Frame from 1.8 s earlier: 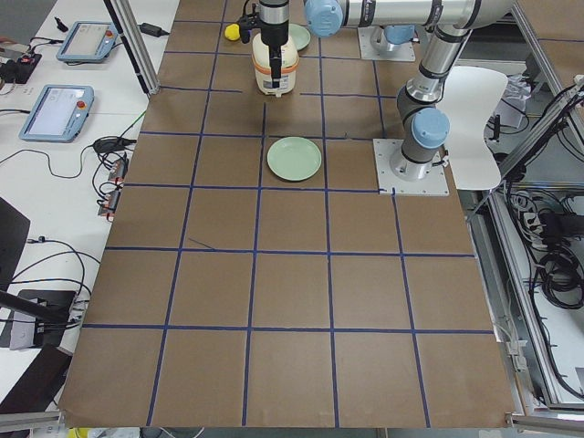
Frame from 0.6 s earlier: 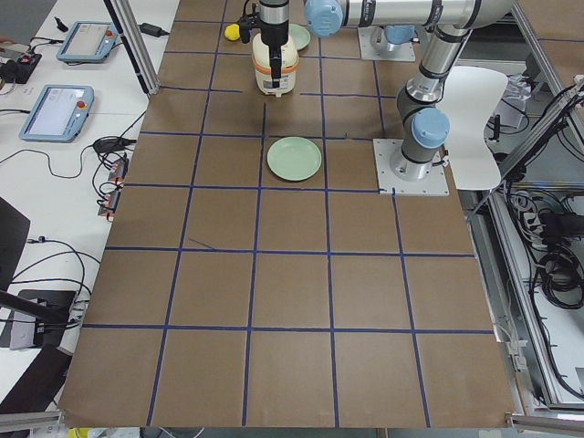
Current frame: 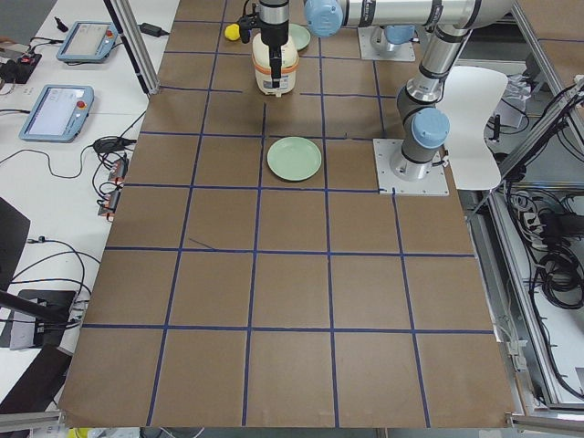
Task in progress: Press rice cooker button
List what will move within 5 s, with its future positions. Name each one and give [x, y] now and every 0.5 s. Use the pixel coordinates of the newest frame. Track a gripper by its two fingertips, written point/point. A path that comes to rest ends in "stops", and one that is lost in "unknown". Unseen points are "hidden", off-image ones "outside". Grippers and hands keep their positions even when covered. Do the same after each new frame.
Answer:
left gripper: [270, 30]/[270, 27] [269, 30]/[269, 28] [269, 31]/[269, 29] [269, 31]/[269, 30] [268, 32]/[268, 31] [268, 32]/[268, 31] [268, 33]/[268, 32] [268, 35]/[268, 34] [268, 37]/[268, 36] [268, 40]/[268, 39] [268, 43]/[268, 42]

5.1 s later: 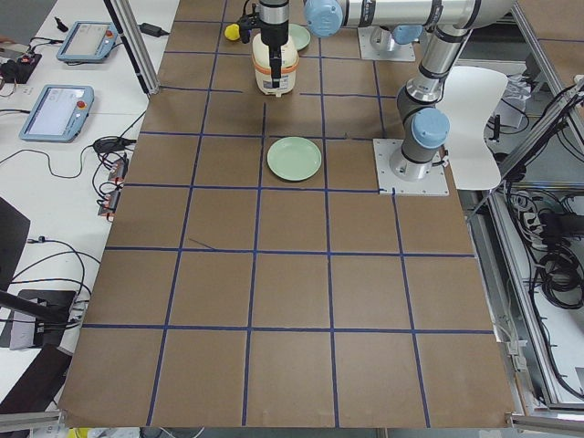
white rice cooker lid: [276, 47] [276, 47] [276, 47] [276, 47] [276, 47] [276, 47] [276, 47] [276, 47] [280, 44] [285, 39] [291, 33]

